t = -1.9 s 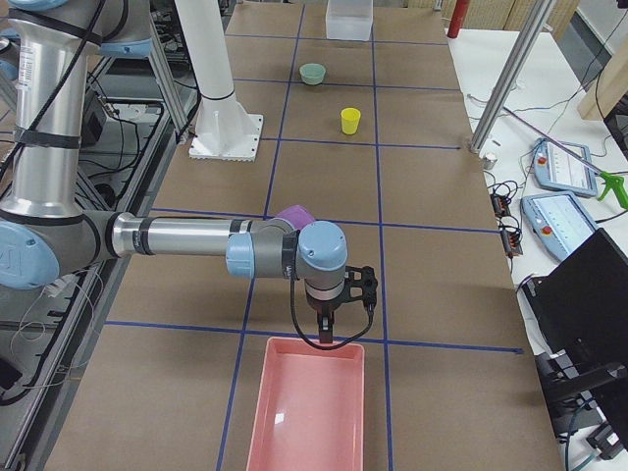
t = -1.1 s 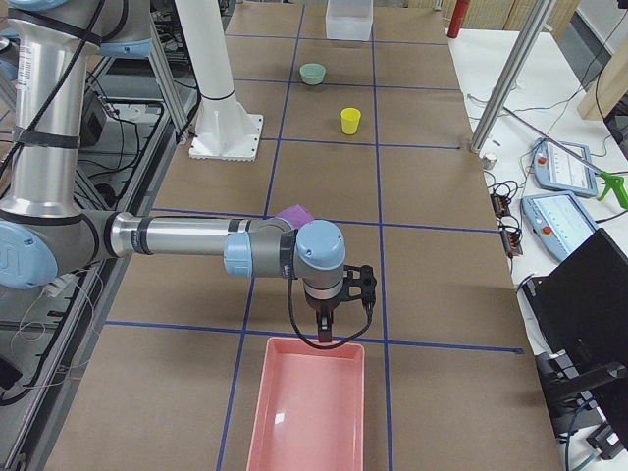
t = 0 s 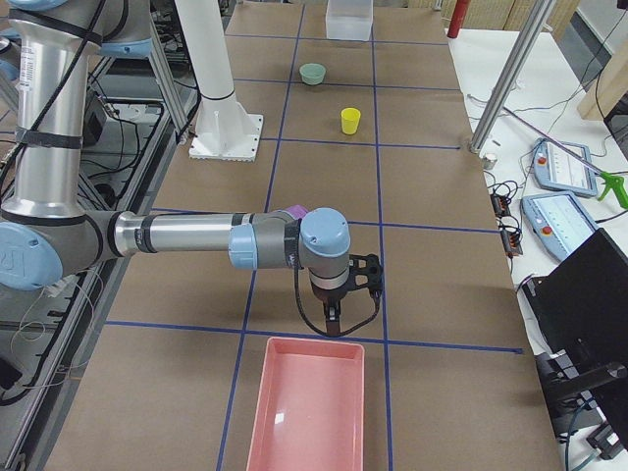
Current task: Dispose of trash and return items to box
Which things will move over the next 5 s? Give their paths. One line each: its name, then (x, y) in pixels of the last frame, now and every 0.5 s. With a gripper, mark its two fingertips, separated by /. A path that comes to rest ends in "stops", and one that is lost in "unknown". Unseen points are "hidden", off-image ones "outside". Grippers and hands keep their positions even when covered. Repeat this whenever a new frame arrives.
pale green bowl: (312, 74) (312, 74) (312, 74) (312, 74) (313, 74) (317, 74) (329, 46) (342, 28) (355, 11) (359, 4) (352, 8)
robot's left gripper: outside (355, 3)/(354, 11) (329, 31)/(328, 41) (322, 52)/(321, 62) (323, 61)/(323, 68) (320, 63)/(320, 63) (331, 37)/(331, 37) (353, 9)/(353, 9) outside outside outside
robot's right gripper: (332, 293)/(334, 328) (330, 287)/(333, 322) (328, 282)/(330, 316) (331, 269)/(331, 302) (331, 267)/(331, 299) (331, 265)/(331, 298) (334, 247)/(333, 277) (332, 213)/(329, 239) (315, 194)/(309, 218) (305, 194)/(299, 217) (302, 197)/(297, 219)

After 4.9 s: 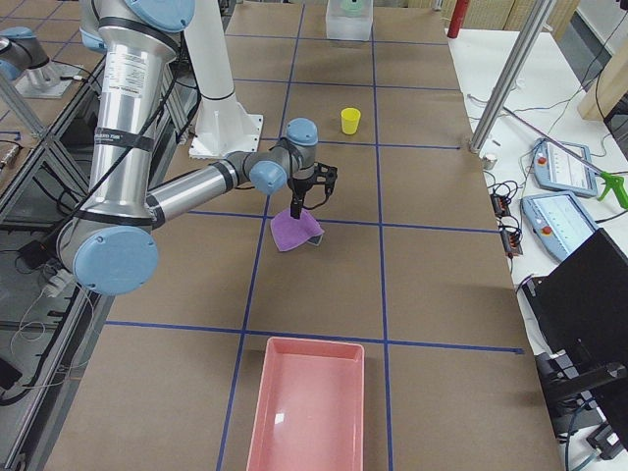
pale green bowl: (352, 8) (351, 11) (352, 16) (352, 21) stops
purple cloth: (295, 229) (295, 229) (295, 229) (294, 229) (293, 259) (293, 301) (293, 343) (291, 381) (289, 419) (290, 434) (292, 441)
robot's left gripper: outside outside/(357, 0) (358, 1)/(357, 3) outside/(361, 1) (372, 2)/(372, 8) (370, 26)/(371, 32) (368, 50)/(371, 56) (365, 63)/(370, 70) (353, 82)/(358, 92) (348, 95)/(352, 106) (346, 101)/(350, 112)
robot's right gripper: (302, 197)/(297, 219) (300, 199)/(295, 220) (300, 202)/(295, 221) (295, 214)/(294, 220) (295, 223)/(295, 224) (295, 265)/(295, 267) (298, 340)/(298, 342) (290, 404)/(290, 406) (284, 421)/(285, 427) (286, 406)/(290, 439) (289, 395)/(294, 439)

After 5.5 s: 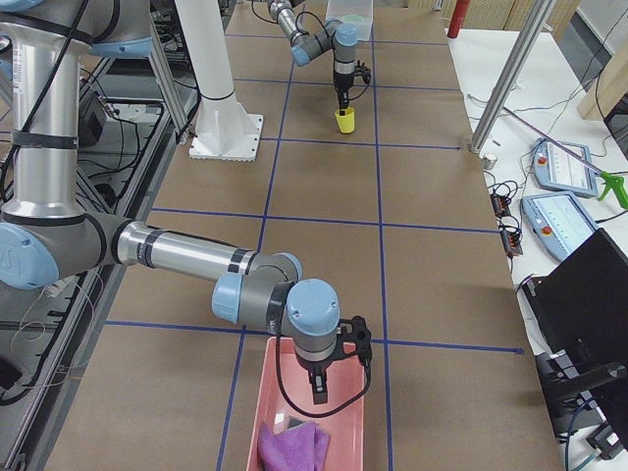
yellow cup: (345, 120) (354, 105) (358, 60) (357, 21) (356, 9) stops
robot's left gripper: (344, 110)/(345, 114) (353, 99)/(353, 100) (360, 53)/(360, 53) (360, 8)/(360, 8) outside outside stops
robot's right gripper: (314, 353)/(319, 394) (333, 304)/(338, 339) (338, 278)/(342, 310) (340, 264)/(344, 295) stops

